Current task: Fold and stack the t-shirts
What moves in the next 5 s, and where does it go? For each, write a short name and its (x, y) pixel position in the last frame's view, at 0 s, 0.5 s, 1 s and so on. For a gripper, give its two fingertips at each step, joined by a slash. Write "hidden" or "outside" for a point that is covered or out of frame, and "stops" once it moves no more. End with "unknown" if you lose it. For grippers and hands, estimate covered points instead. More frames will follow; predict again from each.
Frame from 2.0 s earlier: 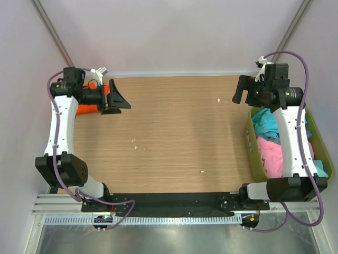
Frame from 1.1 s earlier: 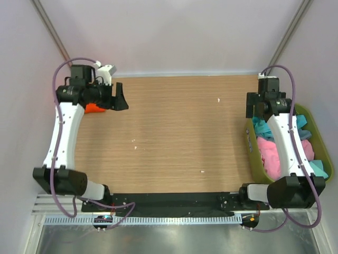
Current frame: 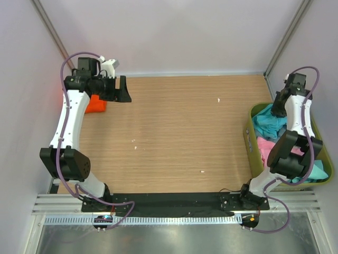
turquoise t-shirt: (271, 121) (266, 78) (188, 93) (174, 114) (173, 116) (173, 116) (173, 113) (169, 111) (173, 139) stops
robot's left gripper: (117, 98)/(131, 100) (110, 99)/(127, 100) (108, 102)/(125, 103) (118, 109)/(132, 109) (122, 99)/(134, 99) (123, 106)/(135, 106) (123, 103)/(135, 103) (122, 98)/(134, 97) (123, 100)/(135, 98) (110, 104)/(121, 101) (98, 105)/(110, 101)
robot's right gripper: (275, 116)/(275, 116) (268, 63)/(269, 62) (202, 71)/(209, 65) (200, 102)/(210, 97) (181, 90)/(190, 87) (180, 98)/(188, 95) (181, 93)/(181, 93) (187, 116)/(195, 110) (177, 117)/(184, 114) (157, 144)/(162, 137) (153, 143)/(157, 138)

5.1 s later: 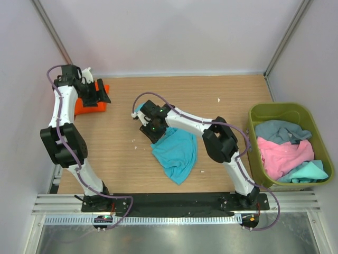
turquoise t-shirt: (173, 139) (173, 139) (172, 137) (167, 125) (172, 125) (180, 129) (182, 130) (182, 130) (179, 123) (168, 90) (178, 117)
robot's left gripper: (99, 105)/(110, 101) (100, 106)/(111, 102) (99, 109)/(110, 105) (107, 105)/(116, 100) (139, 94)/(149, 96) (131, 96)/(142, 98) (138, 101)/(147, 102) (148, 104)/(151, 105) (144, 90)/(144, 90) (120, 60)/(120, 60) (120, 92)/(120, 92)
robot's right gripper: (153, 143)/(157, 138) (150, 147)/(154, 143) (153, 145)/(153, 145) (164, 115)/(164, 115) (193, 109)/(193, 109) (211, 95)/(211, 95) (211, 102)/(211, 102) (209, 104)/(209, 104) (218, 95)/(218, 95) (236, 67)/(236, 67) (240, 82)/(240, 82)

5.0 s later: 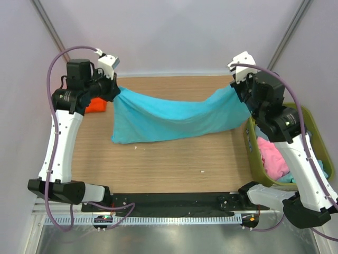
turquoise t-shirt: (177, 116) (179, 125) (181, 134) (181, 134) (181, 134) (181, 134) (181, 134) (180, 133) (175, 118) (177, 123) (179, 129)
robot's left gripper: (120, 91)/(120, 91) (126, 126)/(126, 126) (126, 145)/(131, 146) (124, 139)/(129, 140) (127, 139)/(130, 140) (127, 140)/(130, 141) (128, 141)/(130, 142) (129, 141)/(129, 141) (122, 92)/(122, 92) (120, 123)/(120, 123) (121, 128)/(121, 128)
robot's right gripper: (242, 80)/(242, 80) (215, 104)/(215, 104) (212, 108)/(212, 108) (213, 112)/(213, 112) (215, 113)/(215, 113) (217, 114)/(217, 114) (218, 113)/(218, 113) (220, 113)/(220, 113) (226, 78)/(226, 78) (228, 100)/(228, 100) (216, 132)/(216, 132)

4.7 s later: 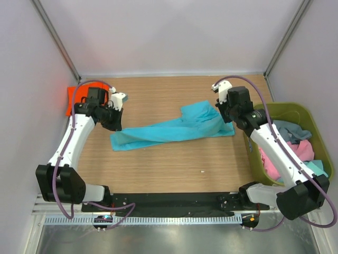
turquoise t-shirt: (178, 128) (179, 129) (179, 130) (180, 130) (180, 130) (180, 130) (180, 130) (180, 130) (180, 129) (175, 123) (166, 108)
robot's left gripper: (121, 129)/(121, 129) (121, 128)/(121, 128) (120, 128)/(120, 128) (121, 129)/(121, 129) (122, 131)/(122, 131) (122, 131)/(122, 131) (121, 131)/(121, 131) (121, 131)/(121, 131) (121, 131)/(121, 131) (117, 118)/(117, 118) (105, 71)/(105, 71)
robot's right gripper: (224, 112)/(224, 112) (213, 136)/(213, 136) (209, 121)/(210, 119) (210, 120)/(215, 111) (203, 128)/(206, 122) (201, 127)/(204, 122) (201, 128)/(203, 124) (203, 128)/(204, 125) (202, 129)/(202, 128) (208, 104)/(208, 104) (232, 62)/(232, 62)

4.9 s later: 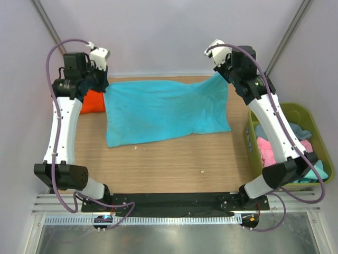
turquoise t-shirt: (166, 109) (168, 106) (170, 103) (173, 108) (169, 103) (168, 93) (174, 95) (170, 119) (168, 123) (164, 127) (164, 127)
robot's left gripper: (108, 83)/(108, 83) (95, 48)/(95, 48) (77, 56)/(77, 56) (75, 57)/(75, 57) (105, 68)/(105, 68) (99, 55)/(99, 55) (106, 100)/(106, 100) (114, 132)/(114, 132) (114, 147)/(114, 147) (107, 159)/(107, 159) (107, 163)/(107, 163)
robot's right gripper: (227, 67)/(227, 67) (248, 34)/(248, 34) (274, 28)/(274, 28) (279, 23)/(279, 23) (225, 37)/(225, 37) (237, 28)/(237, 28) (236, 80)/(236, 80) (220, 131)/(220, 131) (217, 141)/(217, 141) (214, 142)/(214, 142) (212, 132)/(212, 132)

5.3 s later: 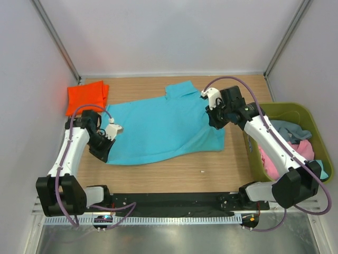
robot's left gripper: (106, 161)/(106, 161) (100, 152)/(100, 152) (101, 141)/(101, 141) (103, 136)/(103, 136) (93, 133)/(105, 135) (100, 137)/(109, 139) (107, 141)/(115, 141) (108, 141)/(116, 142) stops
robot's right gripper: (210, 124)/(210, 124) (209, 114)/(209, 114) (201, 104)/(201, 104) (198, 100)/(198, 100) (200, 107)/(209, 100) (194, 116)/(201, 111) (175, 115)/(181, 110) (182, 122)/(188, 117) (185, 121)/(186, 121) (190, 126)/(190, 126) (189, 125)/(192, 122)

